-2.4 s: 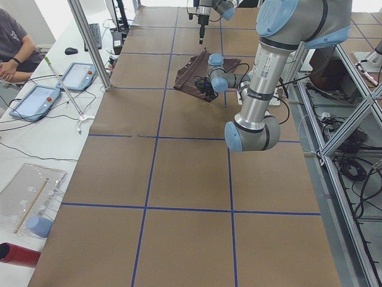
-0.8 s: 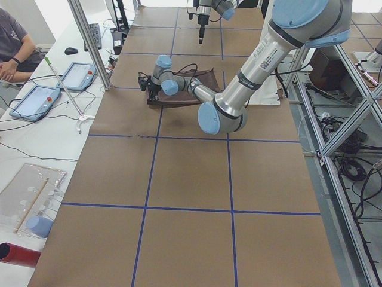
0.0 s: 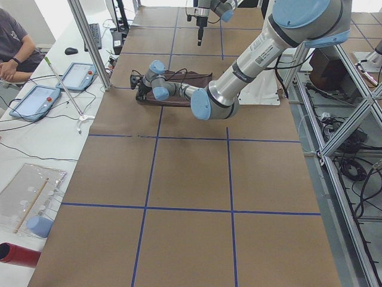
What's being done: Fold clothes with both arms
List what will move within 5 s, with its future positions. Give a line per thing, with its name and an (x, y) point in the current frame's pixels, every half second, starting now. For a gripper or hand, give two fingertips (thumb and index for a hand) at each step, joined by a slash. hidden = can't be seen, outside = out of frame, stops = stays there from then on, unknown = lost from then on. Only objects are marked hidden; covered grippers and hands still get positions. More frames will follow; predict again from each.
robot's left gripper: (138, 99)/(138, 98) (134, 98)/(134, 90) (143, 94)/(143, 82) (150, 92)/(150, 79) (151, 92)/(150, 79) (151, 92)/(150, 80) (151, 93)/(150, 80) (151, 93)/(150, 80) (151, 92)/(151, 79) stops
robot's right gripper: (199, 47)/(200, 45) (198, 49)/(199, 46) (198, 60)/(199, 54) (207, 73)/(206, 65) (209, 78)/(208, 70) (210, 78)/(208, 69) (209, 77)/(207, 68) (206, 75)/(205, 66) (204, 72)/(203, 63) (199, 68)/(198, 59) (191, 67)/(190, 58)

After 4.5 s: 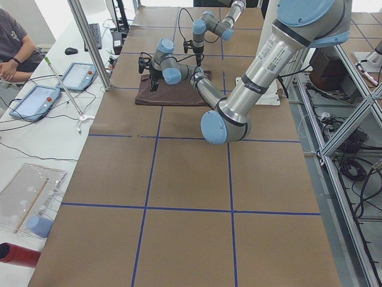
hand on the left: (7, 66)/(12, 74) (8, 66)/(13, 74) (12, 67)/(16, 74) (23, 70)/(27, 75) (28, 71)/(33, 75) (30, 71)/(34, 74) (32, 72)/(36, 74) stops
hand on the right: (1, 66)/(1, 75) (1, 66)/(1, 76) (4, 67)/(5, 77) (14, 70)/(16, 78) (20, 71)/(23, 78) (24, 71)/(26, 77) (28, 71)/(29, 76) (30, 71)/(31, 75) outside outside outside
robot's left gripper: (151, 91)/(151, 79) (153, 91)/(153, 78) (152, 95)/(153, 82) (151, 97)/(151, 85) (151, 98)/(151, 85) (151, 96)/(152, 83) (152, 90)/(153, 77) (155, 85)/(156, 72) (182, 94)/(178, 81) (210, 104)/(202, 94) (216, 108)/(208, 99)
robot's right gripper: (198, 68)/(198, 59) (191, 67)/(190, 58) (180, 74)/(180, 64) (174, 76)/(173, 67) (173, 77)/(172, 67) (171, 75)/(171, 66) (164, 62)/(164, 53) (159, 56)/(159, 48) (172, 58)/(172, 51) (187, 59)/(188, 54) (189, 59)/(190, 54)

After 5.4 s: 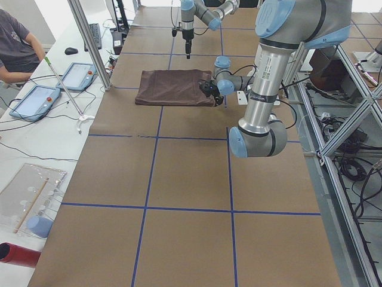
robot's left gripper: (215, 106)/(207, 97) (213, 105)/(206, 97) (212, 106)/(206, 98) (211, 104)/(207, 99) (209, 101)/(209, 100) stops
robot's right gripper: (189, 59)/(190, 54) (189, 59)/(190, 54) (189, 59)/(190, 54) (189, 59)/(190, 54) (189, 59)/(190, 54) (194, 66)/(198, 60) (202, 74)/(208, 69) (204, 76)/(210, 69) stops

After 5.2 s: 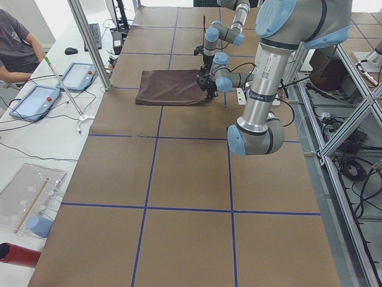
dark brown garment: (174, 88) (174, 88) (174, 88) (177, 88) (183, 88) (190, 88) (188, 88) (180, 88) (173, 87) stops
robot's left gripper: (208, 98)/(208, 98) (208, 98)/(208, 98) (208, 98)/(208, 98) (208, 98)/(208, 98) (216, 93)/(215, 92) (227, 87)/(227, 87) (211, 81)/(211, 80) (170, 88)/(170, 88) (149, 103)/(147, 94) (147, 104)/(145, 92) (148, 109)/(148, 96)
robot's right gripper: (204, 77)/(209, 72) (204, 77)/(208, 74) (205, 76)/(205, 76) (205, 76)/(205, 76) (214, 73)/(214, 73) (219, 70)/(219, 70) (200, 66)/(200, 66) (171, 71)/(171, 70) (157, 71)/(160, 69) (152, 66)/(158, 61) (158, 67)/(163, 61)

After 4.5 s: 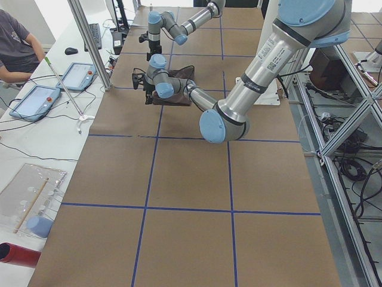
dark brown garment: (173, 87) (173, 87) (173, 88) (173, 88) (173, 88) (173, 88) (171, 87) (168, 84) (165, 82) stops
robot's left gripper: (147, 104)/(145, 92) (148, 109)/(148, 96) (147, 109)/(147, 96) (147, 111)/(147, 98) (147, 111)/(147, 98) (147, 110)/(147, 97) (147, 109)/(147, 96) (146, 107)/(146, 94) (146, 105)/(146, 92) (143, 105)/(144, 91) (127, 127)/(133, 112)
robot's right gripper: (152, 66)/(158, 61) (159, 68)/(163, 61) (178, 75)/(178, 67) (186, 79)/(184, 73) (186, 78)/(185, 75) (185, 76)/(185, 76) (174, 69)/(174, 69) (156, 69)/(156, 69) (149, 66)/(149, 65) (147, 52)/(147, 45) (162, 18)/(161, 10)

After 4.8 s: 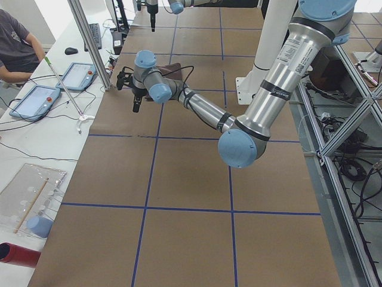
hand on the left: (34, 73)/(38, 75) (34, 73)/(38, 75) (34, 73)/(38, 75) (34, 73)/(38, 75) (34, 73)/(38, 75) (34, 73)/(38, 75) (34, 72)/(38, 74) (36, 63)/(39, 66) (38, 53)/(41, 57) (42, 56)/(46, 61) (45, 59)/(48, 63)
robot's left gripper: (134, 113)/(138, 99) (118, 159)/(129, 144) (138, 207)/(153, 190) (143, 216)/(157, 197) (151, 209)/(162, 189) (151, 209)/(162, 189) (151, 208)/(162, 189) (153, 207)/(162, 187) (156, 206)/(162, 185) stops
robot's right gripper: (155, 30)/(155, 23) (176, 2)/outside outside (197, 0)/outside (194, 4)/outside (188, 8)/(189, 4) (188, 9)/(190, 5) (191, 8)/(192, 5) stops

